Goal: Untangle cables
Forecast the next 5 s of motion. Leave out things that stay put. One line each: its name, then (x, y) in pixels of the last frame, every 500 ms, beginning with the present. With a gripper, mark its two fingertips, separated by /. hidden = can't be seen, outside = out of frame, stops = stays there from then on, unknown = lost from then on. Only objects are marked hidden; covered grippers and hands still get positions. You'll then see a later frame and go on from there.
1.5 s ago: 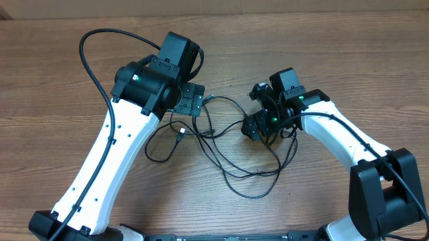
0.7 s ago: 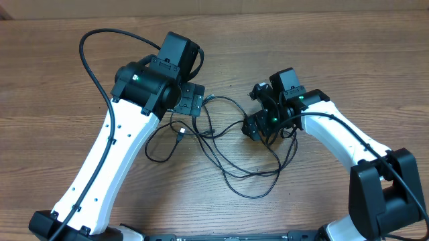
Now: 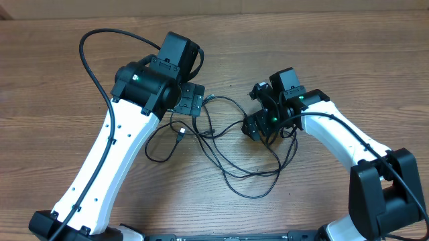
long black cable: (238, 144) (238, 144) (238, 144) (238, 144) (240, 129) (269, 89) (308, 50) (320, 49) (325, 47) (308, 50) (294, 53)
short black cable: (247, 139) (247, 139) (247, 139) (247, 139) (249, 138) (258, 133) (260, 131) (265, 131) (267, 131) (266, 134) (264, 137)
robot's right gripper: (245, 130)/(269, 117) (245, 130)/(269, 118) (246, 136)/(269, 122) (246, 145)/(260, 136) (254, 119)/(254, 119) (276, 39)/(276, 39) outside outside outside outside outside

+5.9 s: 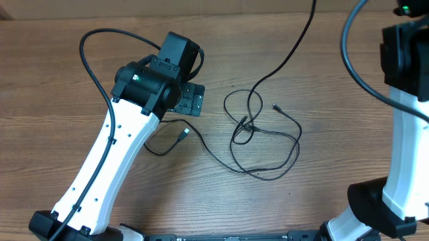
long black cable: (288, 56) (276, 51) (312, 52) (339, 54) (353, 85) (366, 112) (369, 122) stops
short black cable: (259, 137) (259, 137) (264, 137) (268, 135) stops
robot's right gripper: outside outside outside outside outside outside outside (396, 33)/(419, 54) (328, 70)/(359, 84) (317, 69)/(350, 83) (313, 73)/(344, 88)

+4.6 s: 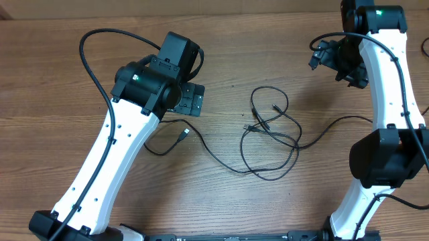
long black cable: (369, 122) (369, 122) (369, 121) (369, 121) (369, 120) (369, 120) (369, 119) (361, 86) (377, 63) (393, 73) (407, 90)
robot's right gripper: (316, 69)/(349, 84) (311, 81)/(343, 96) (301, 129)/(328, 147) (306, 135)/(318, 145) (311, 138)/(311, 138) (305, 132)/(316, 140) (316, 127)/(316, 127) (317, 88)/(317, 88) (373, 22)/(373, 22) outside outside

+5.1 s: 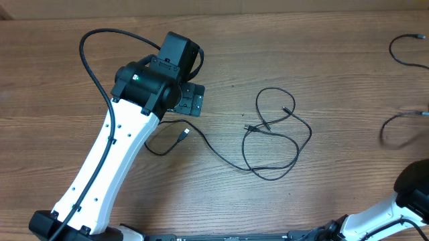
long black cable: (410, 94) (404, 114) (404, 114) (404, 114) (404, 114) (404, 114) (404, 112) (410, 110) (414, 107) (416, 104) (417, 101)
robot's right gripper: outside outside (379, 75)/(409, 100) (343, 124)/(368, 149) (338, 151)/(360, 177) (338, 155)/(359, 182) (342, 146)/(362, 172) (370, 143)/(386, 171) (396, 132)/(409, 161) (422, 136)/(428, 167) outside

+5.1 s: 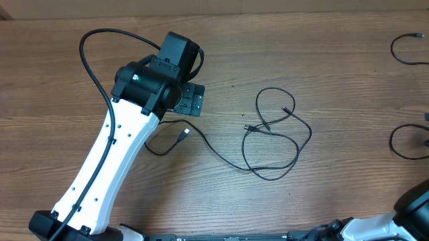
black cable with silver USB plug: (232, 143) (232, 143) (232, 143) (232, 143) (232, 143) (232, 143) (232, 143) (232, 143) (231, 143) (241, 130) (259, 107)
robot's right gripper: outside (420, 135)/outside (395, 138)/(407, 171) (364, 123)/(384, 152) (293, 115)/(323, 123) (245, 144)/(262, 128) (232, 170)/(241, 145) (228, 177)/(237, 150) (230, 173)/(238, 153) (236, 161)/(238, 158) (243, 147)/(243, 147)

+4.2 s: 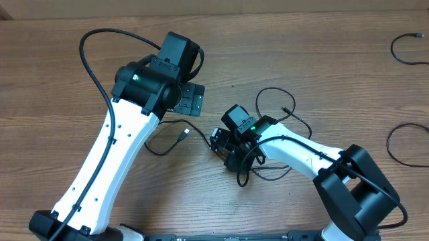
black cable with silver USB plug: (231, 143) (248, 121) (266, 98) (309, 69) (353, 44) (348, 56) (351, 71) (348, 45) (362, 34) (376, 28) (384, 34)
short black cable: (271, 135) (274, 133) (276, 131) (291, 119) (314, 102) (320, 105) (323, 108) stops
robot's right gripper: (232, 169)/(239, 154) (236, 157)/(236, 157) (254, 127)/(254, 127) (346, 46)/(346, 46) outside (382, 13)/(382, 13) (358, 60)/(358, 60) (370, 14)/(370, 14) outside outside outside

